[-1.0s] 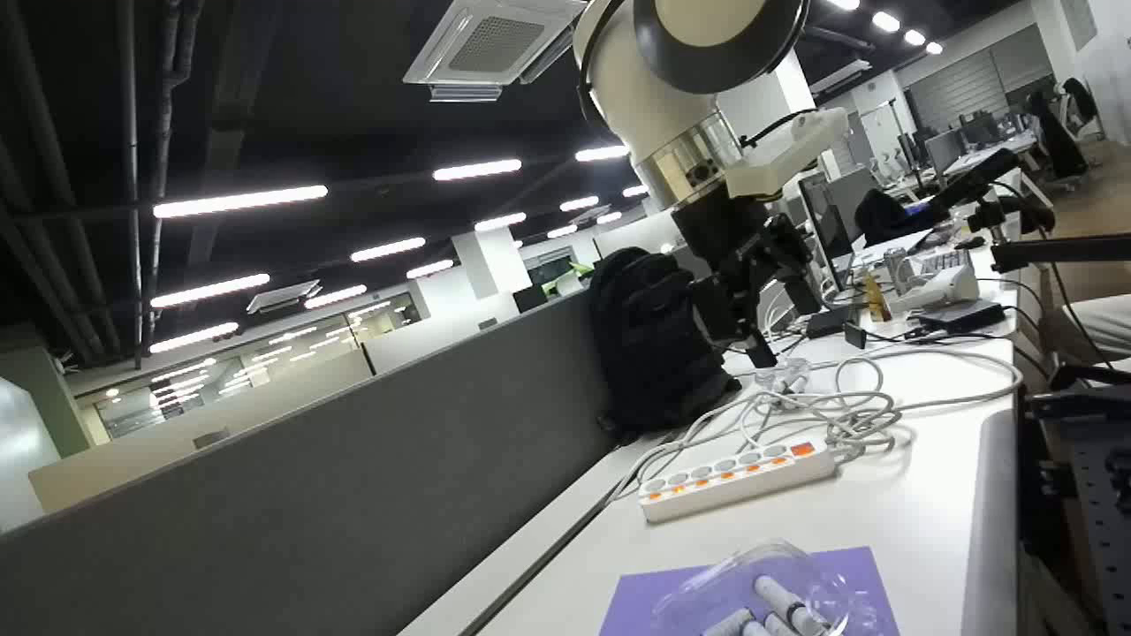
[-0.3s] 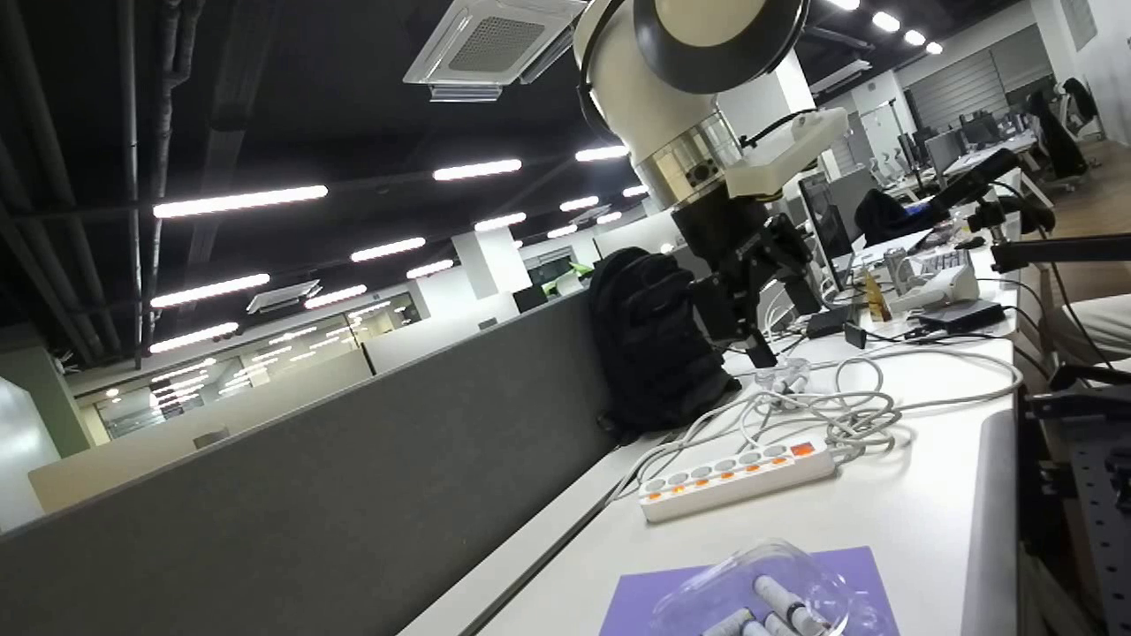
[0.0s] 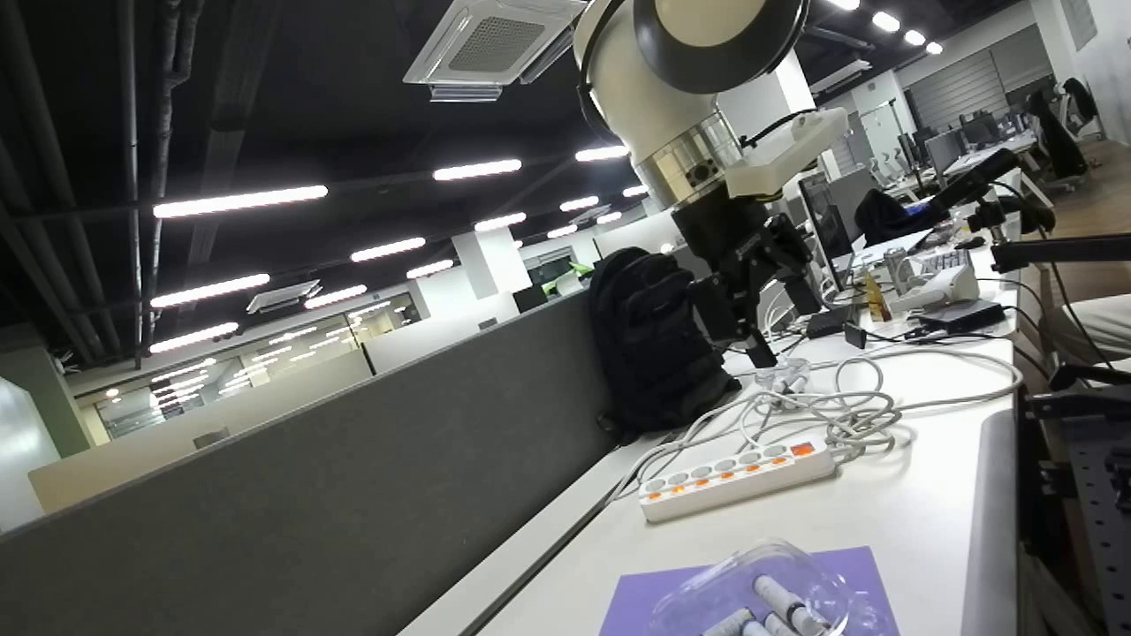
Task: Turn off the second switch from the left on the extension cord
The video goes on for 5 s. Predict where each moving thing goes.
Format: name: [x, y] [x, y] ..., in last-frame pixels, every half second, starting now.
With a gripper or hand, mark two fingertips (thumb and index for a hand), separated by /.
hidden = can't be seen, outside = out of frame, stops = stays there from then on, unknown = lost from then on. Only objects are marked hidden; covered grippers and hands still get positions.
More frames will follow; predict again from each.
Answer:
human hand: outside outside [1122, 170]/[1108, 175] [1103, 178]/[1087, 187] [1085, 184]/[1069, 193] [1061, 195]/[1042, 209] [1041, 201]/[1025, 216] [1074, 191]/[1061, 202] [1107, 182]/[1098, 189] [1129, 175]/[1122, 180] outside
gripper: [804, 314]/[765, 362] [794, 324]/[752, 371] [753, 384]/[722, 415] [690, 438]/[683, 444] [645, 445]/[644, 446] [646, 444]/[645, 444] [647, 452]/[647, 453] [660, 449]/[660, 449] [662, 453]/[662, 453] [660, 471]/[660, 471] [668, 468]/[668, 468]

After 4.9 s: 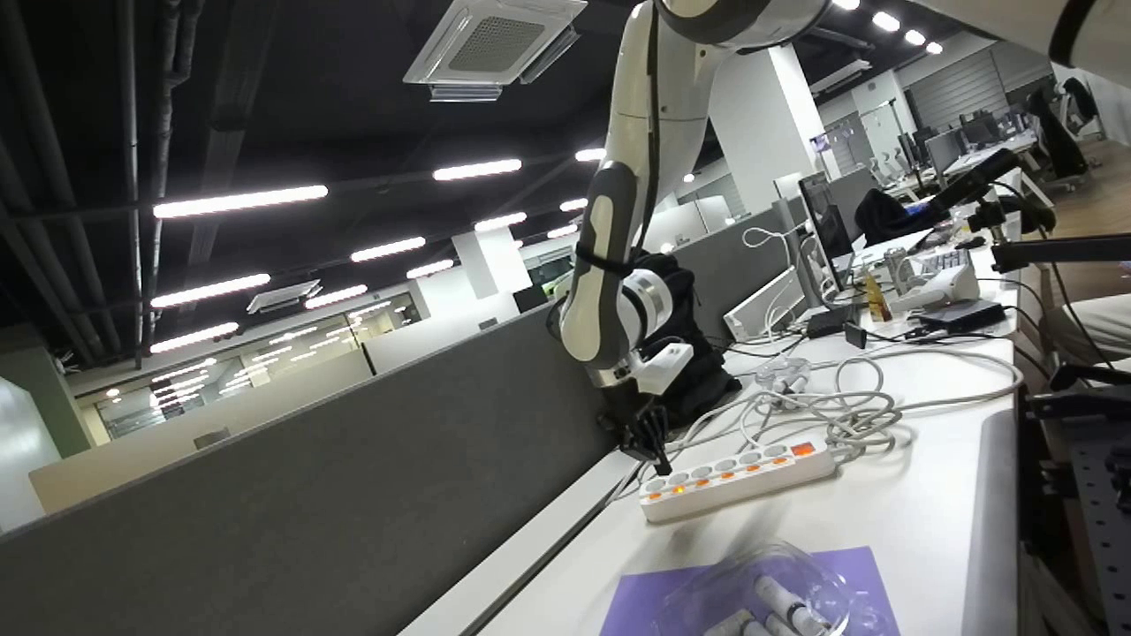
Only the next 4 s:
gripper: [664, 472]/[664, 472] [678, 461]/[678, 462] [687, 474]/[686, 474] [690, 478]/[690, 478] [680, 474]/[680, 474] [680, 485]/[679, 486] stops

